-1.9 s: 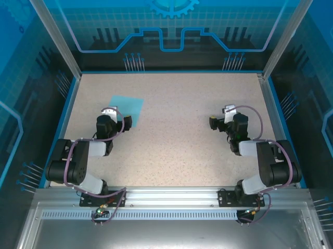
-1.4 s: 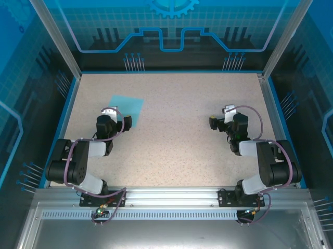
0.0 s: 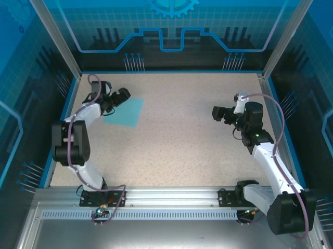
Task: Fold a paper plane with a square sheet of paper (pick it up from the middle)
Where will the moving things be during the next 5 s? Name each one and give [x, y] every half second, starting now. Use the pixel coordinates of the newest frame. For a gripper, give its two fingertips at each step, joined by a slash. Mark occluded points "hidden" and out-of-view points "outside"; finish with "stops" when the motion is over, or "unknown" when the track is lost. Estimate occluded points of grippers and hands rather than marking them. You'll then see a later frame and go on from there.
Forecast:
light blue square paper sheet: [123, 111] [123, 111] [148, 118] [169, 124] [169, 124] [172, 127] [184, 133] [183, 134] [183, 136] stops
robot's left gripper: [115, 104]/[127, 95] [124, 117]/[135, 107] [152, 122]/[164, 113] [162, 129]/[174, 119] [133, 125]/[146, 115] [127, 124]/[141, 116] [133, 125]/[146, 118] [128, 132]/[142, 125] [138, 136]/[151, 131] [137, 133]/[151, 128] [133, 131]/[148, 127]
robot's right gripper: [216, 108]/[233, 108] [209, 120]/[223, 123] [206, 130]/[219, 134] [191, 139]/[201, 142] [168, 127]/[175, 129] [170, 137]/[178, 138] [185, 141]/[194, 141] [168, 139]/[176, 140] [171, 147]/[179, 146] [178, 128]/[196, 125] [176, 136]/[193, 132]

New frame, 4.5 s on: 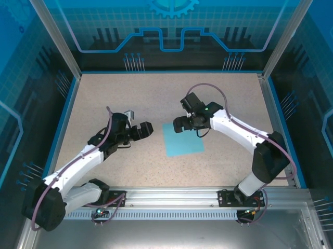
robot's left gripper: [137, 133]/[151, 128] [133, 131]/[148, 127] [134, 131]/[148, 128] [135, 133]/[149, 129] [135, 135]/[150, 132] [135, 136]/[150, 133] stops
robot's right gripper: [178, 128]/[196, 124] [176, 136]/[193, 132] [175, 137]/[189, 137] [175, 136]/[191, 135] [175, 139]/[192, 136] [174, 141]/[191, 139] [174, 141]/[190, 139] [175, 140]/[192, 139] [175, 141]/[192, 140] [176, 141]/[189, 140] [178, 136]/[183, 136]

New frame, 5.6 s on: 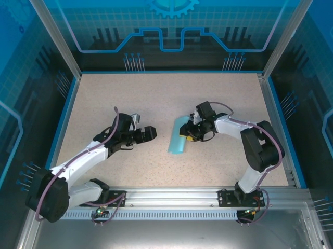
light blue square paper sheet: [179, 135] [183, 137] [186, 139] stops
robot's left gripper: [141, 137]/[155, 133] [151, 137]/[165, 134] [162, 138]/[175, 135] [166, 136]/[178, 134] [166, 137]/[178, 134] [166, 137]/[178, 134] [175, 135]/[176, 135] [178, 134]/[178, 134] [172, 134]/[172, 134] [171, 135]/[171, 135] [180, 134]/[180, 134]
robot's right gripper: [180, 135]/[184, 138] [186, 138]/[194, 141] [192, 140]/[200, 143] [192, 141]/[201, 144] stops

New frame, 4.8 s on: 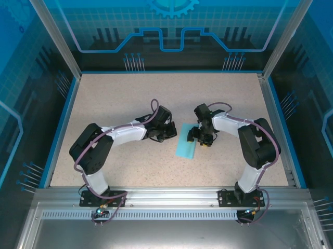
robot's left gripper: [175, 134]/[175, 134] [185, 136]/[185, 136] [184, 139]/[184, 139] stops
robot's right gripper: [191, 143]/[202, 146] [191, 143]/[202, 146] [191, 143]/[202, 146] [193, 139]/[203, 143] [191, 139]/[191, 139] [192, 145]/[192, 145] [193, 147]/[193, 147] [192, 149]/[192, 149] [192, 149]/[192, 149] [191, 155]/[191, 155] [192, 157]/[192, 157]

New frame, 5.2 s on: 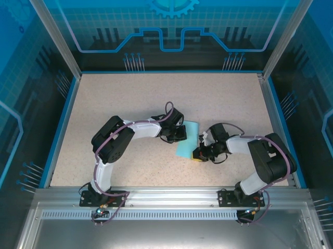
robot's right gripper: [192, 158]/[192, 158] [191, 151]/[191, 151] [195, 147]/[195, 147] [196, 142]/[196, 142] [195, 134]/[195, 134] [196, 137]/[196, 137] [196, 130]/[196, 130] [198, 129]/[198, 129] [198, 128]/[198, 128] stops

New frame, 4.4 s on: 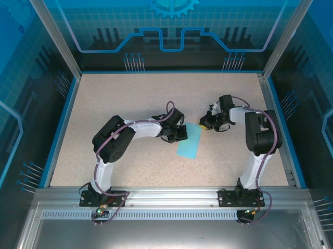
robot's right gripper: [199, 125]/[199, 125] [199, 126]/[199, 126] [199, 126]/[199, 126] [200, 122]/[200, 122] [199, 126]/[199, 126] [199, 128]/[199, 128] [194, 139]/[194, 139] [191, 146]/[191, 146] [193, 154]/[193, 154] [192, 157]/[192, 157] [195, 145]/[197, 146]

